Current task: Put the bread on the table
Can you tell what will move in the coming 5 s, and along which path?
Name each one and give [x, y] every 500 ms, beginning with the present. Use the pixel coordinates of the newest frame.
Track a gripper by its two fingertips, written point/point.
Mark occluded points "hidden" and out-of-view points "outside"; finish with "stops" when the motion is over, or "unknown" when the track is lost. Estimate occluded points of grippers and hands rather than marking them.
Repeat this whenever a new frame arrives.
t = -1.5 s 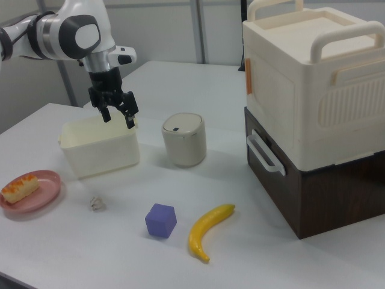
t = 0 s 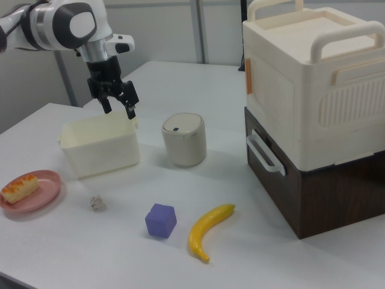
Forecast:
bread with orange topping: [20, 188] [20, 188] [20, 188] [20, 188] [20, 188] [20, 188] [20, 188] [20, 188] [20, 188] [22, 185] [26, 181]
gripper: [132, 117]/[110, 112] [133, 117]/[111, 112] [133, 117]/[111, 113] [133, 118]/[112, 113] [129, 125]/[107, 122] [119, 127]/[97, 124] [68, 134]/[46, 129] [30, 155]/[9, 150] [26, 180]/[7, 174] [27, 192]/[14, 188] [26, 184]/[20, 183]

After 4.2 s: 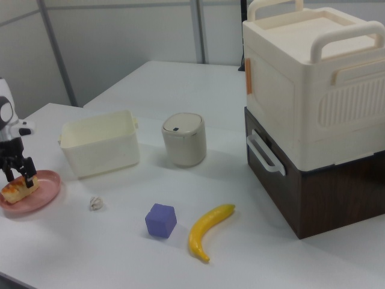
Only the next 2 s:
bread with orange topping: [20, 188] [24, 184] [35, 180] [98, 181] [145, 190]
gripper: [28, 185]/[10, 180] [25, 190]/[17, 188] [37, 178]/[30, 177] [114, 177]/[105, 176] [147, 183]/[124, 181]

